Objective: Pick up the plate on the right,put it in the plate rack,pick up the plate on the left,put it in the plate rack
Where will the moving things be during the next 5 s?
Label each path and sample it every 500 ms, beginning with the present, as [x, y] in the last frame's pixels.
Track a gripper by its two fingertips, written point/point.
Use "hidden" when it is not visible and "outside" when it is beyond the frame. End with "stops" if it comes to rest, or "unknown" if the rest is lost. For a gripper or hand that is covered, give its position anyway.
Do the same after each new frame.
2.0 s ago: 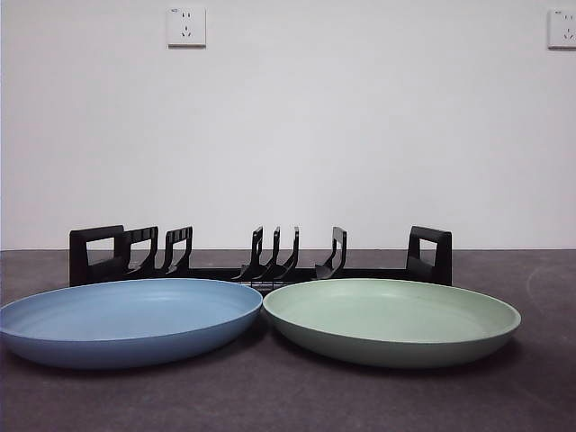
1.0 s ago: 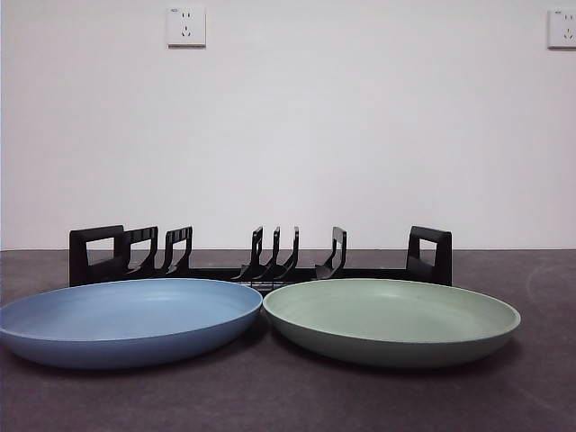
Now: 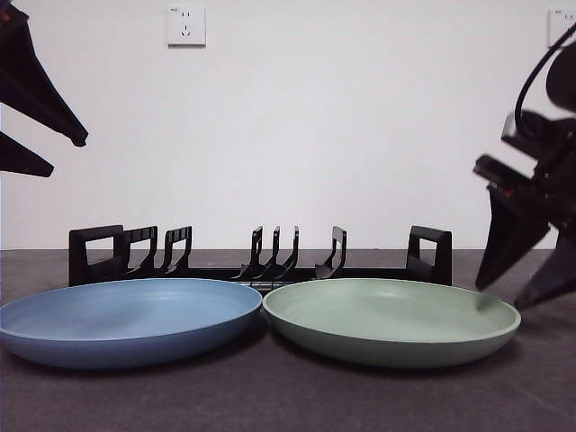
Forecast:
green plate: [392, 322] [401, 320] [386, 212] [365, 175] [348, 173] [298, 140] [212, 90] [173, 109] [166, 165] [159, 197] [161, 203]
left gripper: [84, 141]/[51, 171] [99, 124]/[70, 154] [233, 48]/[226, 56] [299, 203]/[297, 156] [315, 187]/[314, 171] [306, 138]/[302, 127] [227, 41]/[219, 36] [180, 50]/[173, 47] [176, 106]/[168, 104] [172, 144]/[164, 141] [177, 128]/[156, 151]
right gripper: [479, 288]/[517, 306] [489, 315]/[497, 320] [476, 200]/[485, 206] [455, 165]/[466, 172] [441, 134]/[459, 146] [419, 44]/[455, 68] [447, 8]/[485, 27] [452, 4]/[490, 23] [452, 4]/[490, 23] [452, 4]/[490, 23] [442, 8]/[477, 29]

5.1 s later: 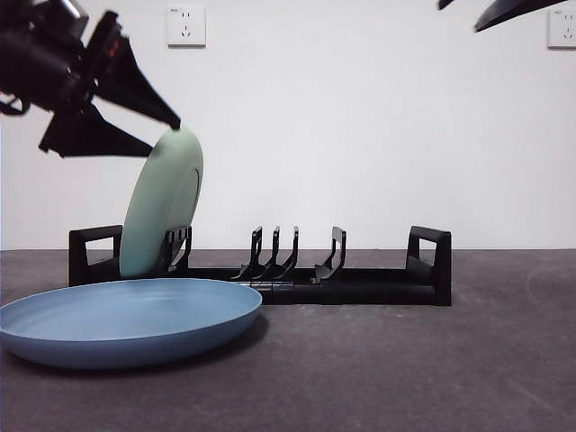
blue plate: [131, 323] [131, 323] [131, 323] [131, 327] [161, 254] [214, 163] [252, 142] [261, 151] [277, 177] [359, 92] [329, 95]
left gripper: [178, 125]/[155, 152] [167, 41]/[142, 70] outside outside outside outside [268, 192]/[268, 144] [272, 198]/[270, 158] [287, 188]/[284, 171] [404, 41]/[393, 34] [348, 28]/[338, 26]
right gripper: [440, 8]/[475, 30] [350, 92]/[384, 120] [266, 240]/[301, 262] [250, 318]/[272, 329] [285, 259]/[292, 263] [329, 178]/[335, 182] [364, 154]/[371, 158] [370, 145]/[380, 153] [371, 103]/[395, 122] outside outside

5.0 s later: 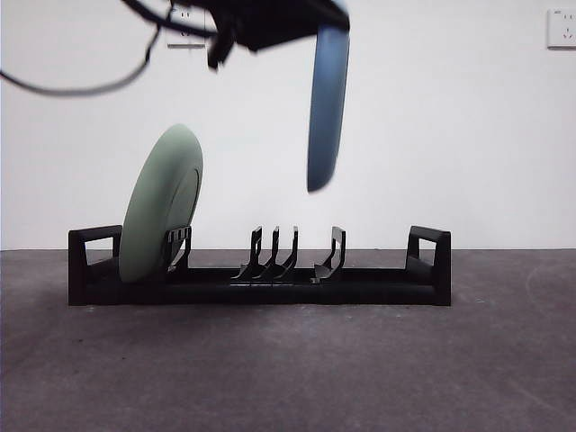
blue plate: [328, 94] [329, 140] [320, 186] [320, 200] [326, 205] [335, 208] stops
left gripper: [348, 26]/[338, 23] [346, 84]/[336, 82] [342, 134]/[333, 132] [345, 150]/[333, 148] [352, 150]/[326, 156] [359, 87]/[318, 115] outside outside outside outside outside

